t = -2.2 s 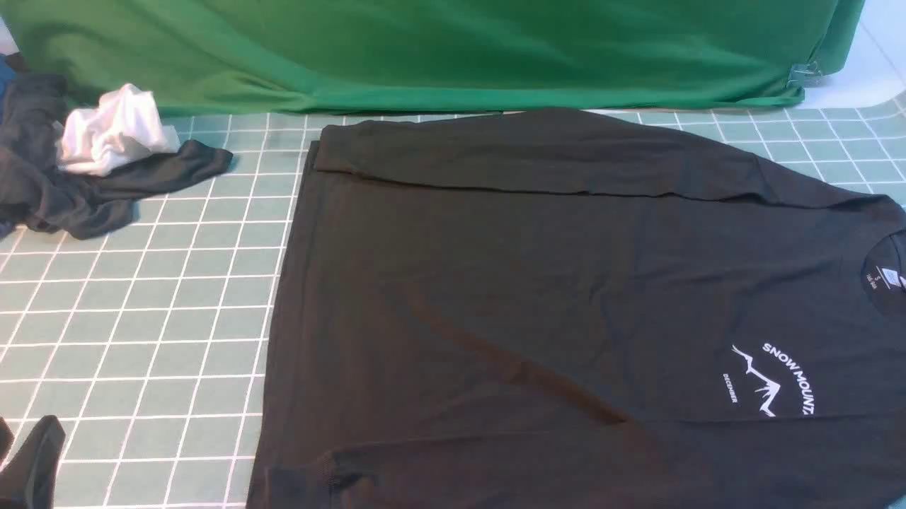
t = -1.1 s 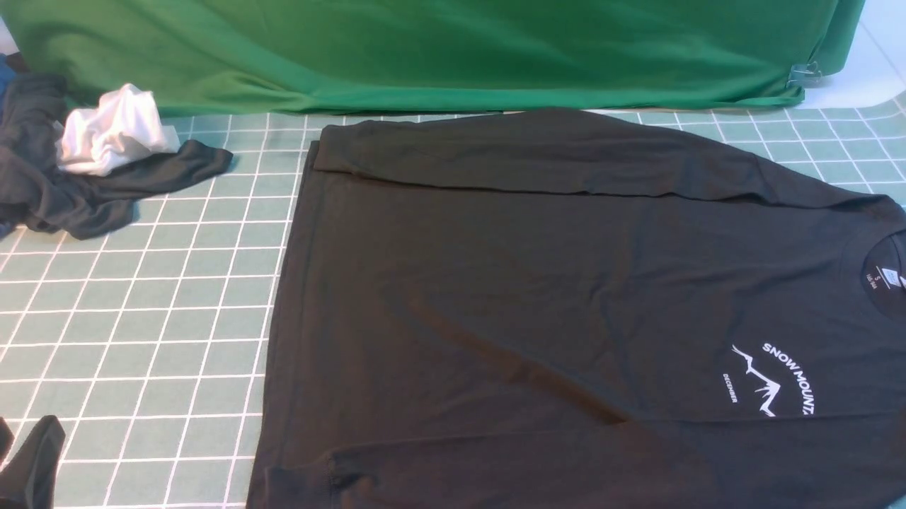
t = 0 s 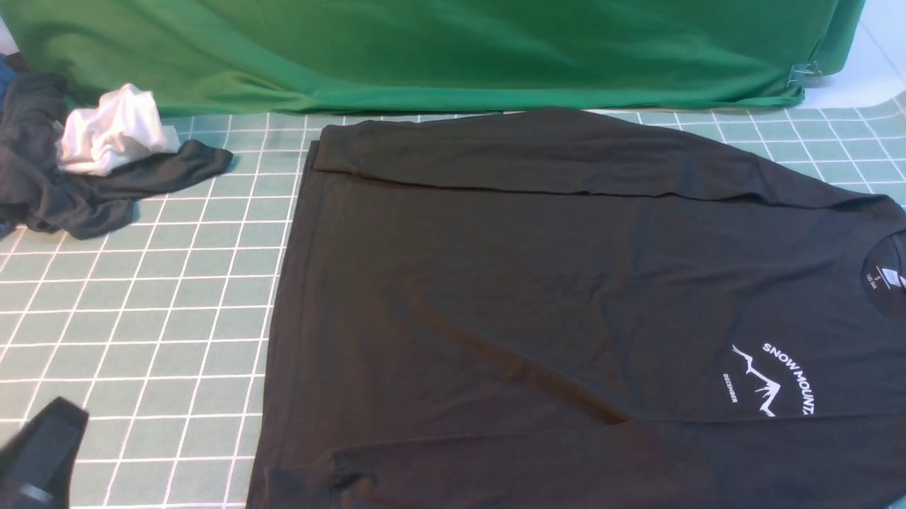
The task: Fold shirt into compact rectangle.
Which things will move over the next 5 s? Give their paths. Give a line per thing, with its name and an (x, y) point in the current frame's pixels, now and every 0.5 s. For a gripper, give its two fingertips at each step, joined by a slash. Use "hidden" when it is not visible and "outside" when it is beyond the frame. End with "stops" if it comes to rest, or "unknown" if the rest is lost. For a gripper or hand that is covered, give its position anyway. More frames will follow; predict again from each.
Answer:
robot's left gripper: (48, 427)/(67, 414) (55, 402)/(44, 381) (120, 352)/(128, 348) outside (246, 479)/(279, 477) (277, 486)/(310, 484) (291, 483)/(297, 483) (268, 482)/(317, 477) (291, 480)/(292, 480) (314, 280)/(316, 280) (311, 265)/(314, 264)
robot's right gripper: outside outside outside outside (905, 449)/outside (902, 443)/outside (901, 442)/outside (899, 441)/outside (898, 440)/outside stops

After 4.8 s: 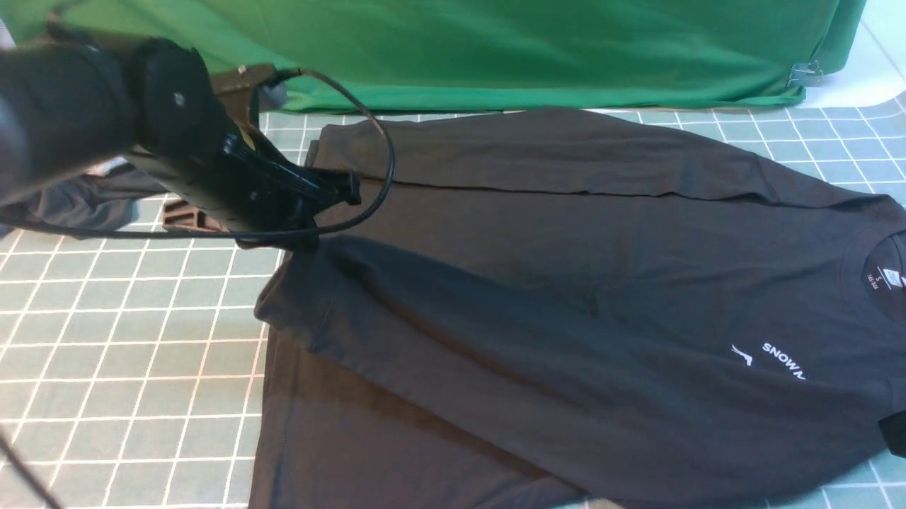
robot's left gripper: (305, 241)/(306, 241) (281, 202)/(312, 191) (331, 172)/(364, 150) (348, 168)/(375, 144) (356, 153)/(364, 145) (358, 127)/(359, 126) (332, 243)/(333, 243) (318, 276)/(319, 276) (285, 258)/(321, 256) (213, 426)/(280, 418) outside
robot's right gripper: (896, 436)/outside (894, 434)/outside (889, 417)/outside (888, 413)/outside (883, 397)/(903, 389) (879, 379)/(899, 372) (882, 349)/(905, 341) (872, 340)/(897, 332) (856, 350)/(883, 341) (859, 369)/(887, 358) (859, 367)/(887, 357)

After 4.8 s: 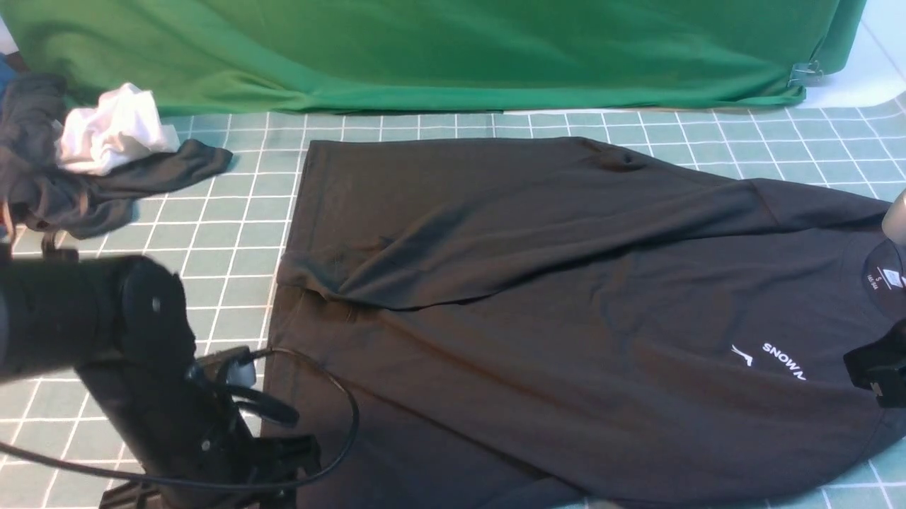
dark long-sleeved shirt: (583, 328) (583, 328) (583, 328) (583, 328) (583, 328) (583, 328) (583, 330) (583, 336) (583, 337) (592, 315) (595, 284)
robot's left gripper: outside outside (265, 468)/(266, 468) (255, 478)/(257, 478) (256, 473)/(258, 473) (256, 474)/(257, 474) (251, 465)/(252, 465) outside (257, 381)/(259, 381) (309, 271)/(311, 271) (315, 208)/(316, 208)
robot's right gripper: (859, 368)/(887, 357) (858, 366)/(887, 355) (772, 452)/(809, 414) outside/(756, 476) outside/(755, 474) (720, 508)/(737, 456) (736, 480)/(738, 473) outside (747, 449)/(752, 443) (741, 325)/(746, 321) (697, 239)/(701, 236)

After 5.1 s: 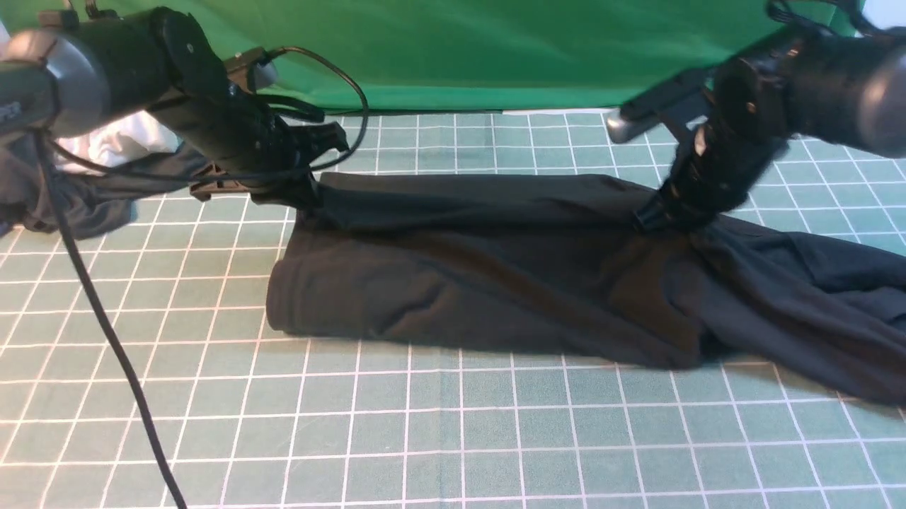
dark long-sleeved shirt: (595, 277) (595, 267) (595, 263) (595, 263) (592, 260) stops
robot's left gripper: (310, 201)/(311, 201) (309, 168)/(318, 164) (268, 94)/(309, 73) (337, 228)/(338, 228) (297, 141)/(309, 135) (296, 109)/(325, 95) stops
robot's right gripper: (684, 222)/(689, 219) (656, 185)/(679, 166) (734, 53)/(742, 47) (748, 124)/(749, 124) (901, 265)/(903, 265) outside outside outside outside (851, 252)/(853, 252) (894, 192)/(896, 192)

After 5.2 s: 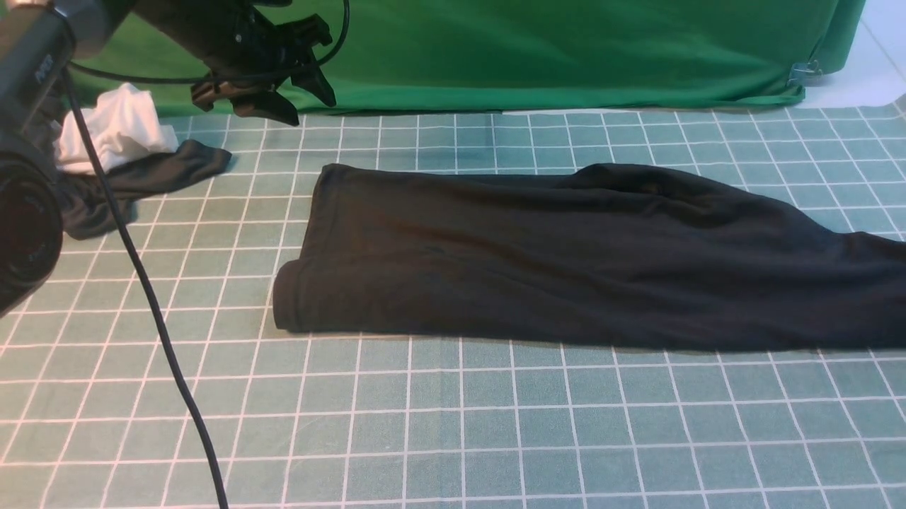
dark long-sleeved shirt: (585, 262) (585, 262) (585, 260) (671, 269) (637, 263) (609, 264) (580, 264) (563, 264) stops
robot's left gripper: (299, 113)/(328, 98) (299, 113)/(328, 98) (298, 122)/(328, 108) (271, 116)/(295, 108) (277, 109)/(284, 107) (277, 109)/(284, 107) (277, 109)/(284, 107) (365, 94)/(374, 90) (412, 290)/(422, 290) (382, 276)/(393, 277) (429, 265)/(443, 266)
robot's right gripper: outside outside outside outside (780, 152)/(786, 153) (469, 199)/(476, 201) (402, 217)/(440, 223) (603, 138)/(607, 138) (744, 135)/(746, 135) (831, 102)/(834, 101) outside

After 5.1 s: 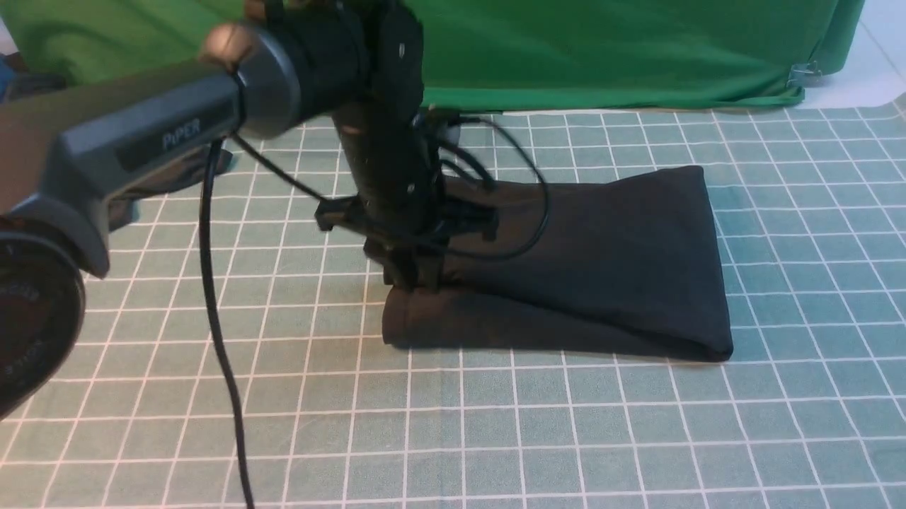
dark long-sleeved shirt: (563, 264) (563, 265) (563, 266) (563, 266) (563, 266) (563, 266) (563, 293) (564, 314) stops
robot's left gripper: (417, 284)/(432, 285) (364, 367)/(394, 370) (335, 325)/(371, 329) (345, 310)/(381, 312) (376, 333)/(410, 332) (389, 341)/(412, 340) (405, 355)/(409, 354) (397, 414)/(401, 413) (386, 326)/(427, 323) (377, 296)/(426, 294) (393, 271)/(427, 270)
robot's right gripper: outside (863, 348)/(880, 344) (741, 377)/(782, 366) (693, 347)/(732, 335) (684, 351)/(720, 337) (693, 357)/(711, 349) (713, 366)/(719, 363) (730, 394)/(737, 391) (782, 351)/(794, 345) outside outside

